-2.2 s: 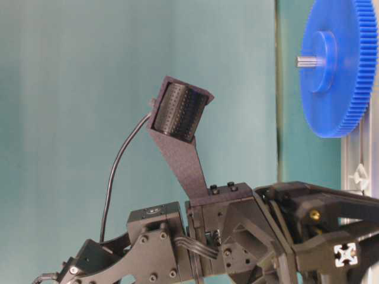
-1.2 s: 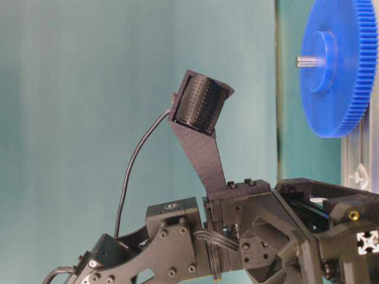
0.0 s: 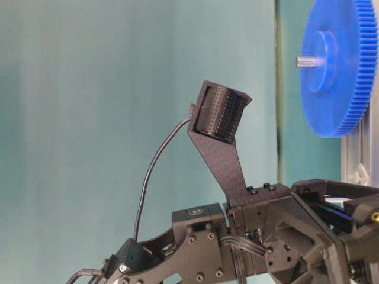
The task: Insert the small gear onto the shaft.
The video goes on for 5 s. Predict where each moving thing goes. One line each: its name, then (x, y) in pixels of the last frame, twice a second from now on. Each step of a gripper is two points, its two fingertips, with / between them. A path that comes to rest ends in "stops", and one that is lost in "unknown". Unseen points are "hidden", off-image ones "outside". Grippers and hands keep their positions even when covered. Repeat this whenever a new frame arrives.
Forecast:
small blue gear: hidden hidden hidden hidden hidden (378, 216) (378, 210) (346, 205) (288, 202) (264, 199) (266, 191)
black robot gripper: outside outside outside outside outside outside outside outside (269, 205)/(263, 194) (260, 201)/(256, 193) (262, 192)/(257, 185)

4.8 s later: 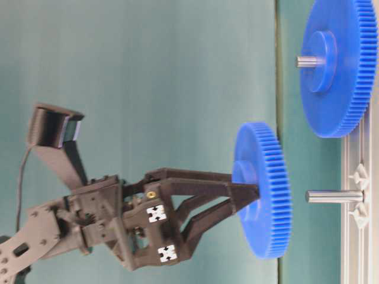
small blue gear: (262, 191) (271, 191) (301, 194) (308, 195) (308, 195) (307, 199) (307, 200) (307, 200) (308, 199) (310, 198) (320, 198)
black robot gripper: (258, 192)/(254, 185) (267, 192)/(262, 185) (299, 194)/(292, 188) (307, 191)/(300, 186) (309, 190)/(301, 186) (306, 199)/(299, 193) (306, 202)/(299, 195) (305, 202)/(299, 196) (307, 200)/(301, 194) (308, 199)/(302, 192) (305, 199)/(301, 193)

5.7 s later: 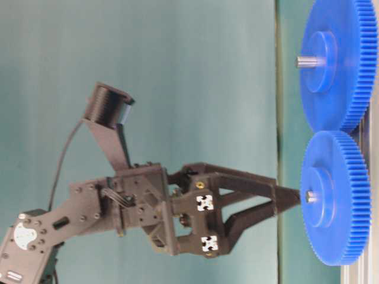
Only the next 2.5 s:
black robot gripper: (300, 198)/(300, 195) (291, 196)/(290, 193) (282, 194)/(281, 191) (267, 195)/(266, 191) (249, 197)/(248, 192) (231, 200)/(229, 194)

